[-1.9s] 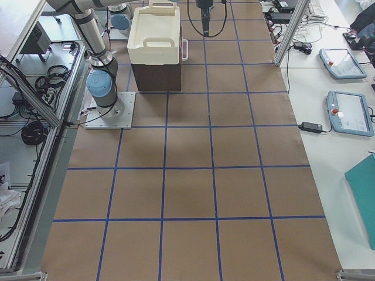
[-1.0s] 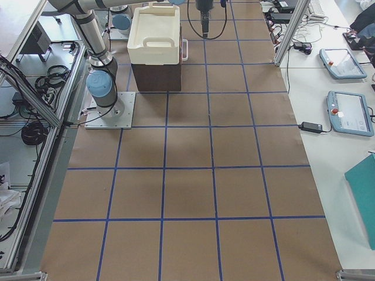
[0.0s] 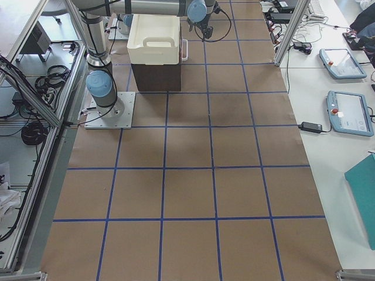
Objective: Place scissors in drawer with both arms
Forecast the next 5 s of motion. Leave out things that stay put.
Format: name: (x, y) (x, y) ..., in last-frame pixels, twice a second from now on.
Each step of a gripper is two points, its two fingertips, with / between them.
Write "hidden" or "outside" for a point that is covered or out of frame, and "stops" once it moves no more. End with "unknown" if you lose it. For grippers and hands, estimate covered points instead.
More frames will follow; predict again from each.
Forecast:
wooden drawer with white handle: (166, 53) (166, 53) (166, 53) (167, 53) (169, 53) (171, 53) (173, 53) (179, 54) (186, 54) (189, 54) (191, 54)
robot's left gripper: outside outside outside (212, 1)/(202, 0) (214, 5)/(204, 5) (214, 7)/(204, 7) (212, 9)/(203, 8) (212, 10)/(203, 9) (210, 11)/(205, 10) (210, 10)/(206, 10) (211, 6)/(208, 5)
robot's right gripper: (191, 33)/(203, 42) (192, 44)/(206, 49) (190, 47)/(204, 49) (187, 48)/(200, 50) (185, 50)/(198, 53) (186, 53)/(199, 56) (193, 55)/(207, 57) (200, 54)/(215, 55) (205, 56)/(220, 56) (209, 57)/(224, 57) (213, 56)/(228, 56)

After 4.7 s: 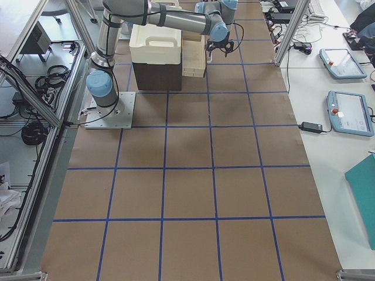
robot's left gripper: (210, 8)/(207, 8) (212, 4)/(208, 4) outside outside outside outside outside outside outside outside outside
robot's right gripper: (211, 56)/(225, 57) (215, 55)/(229, 55) (218, 56)/(233, 56) (214, 56)/(229, 56) (213, 58)/(227, 58) (214, 59)/(228, 59) (215, 57)/(229, 58) (212, 58)/(226, 59) (216, 58)/(230, 58) (222, 55)/(237, 55) (221, 43)/(238, 42)

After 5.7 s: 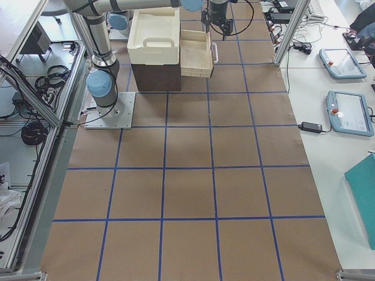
orange-handled scissors: (207, 27) (205, 34) (203, 40) (200, 43) (198, 46) (196, 48) (194, 51) stops
robot's left gripper: (209, 8)/(204, 8) (208, 22)/(202, 22) (206, 37)/(201, 37) (202, 43)/(196, 43) (199, 45)/(194, 45) (198, 46)/(193, 46) (197, 49)/(192, 49) (196, 51)/(191, 51) (199, 48)/(190, 48) (207, 26)/(196, 28) outside/(198, 2)
robot's right gripper: (205, 29)/(216, 40) (204, 27)/(208, 39) (203, 27)/(206, 39) (202, 28)/(204, 40) stops

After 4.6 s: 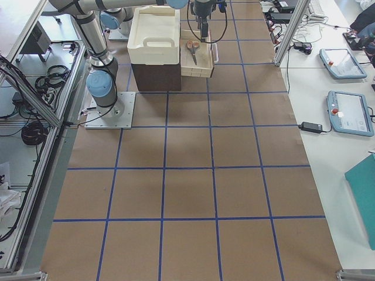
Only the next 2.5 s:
robot's left gripper: (208, 22)/(197, 24) outside outside outside stops

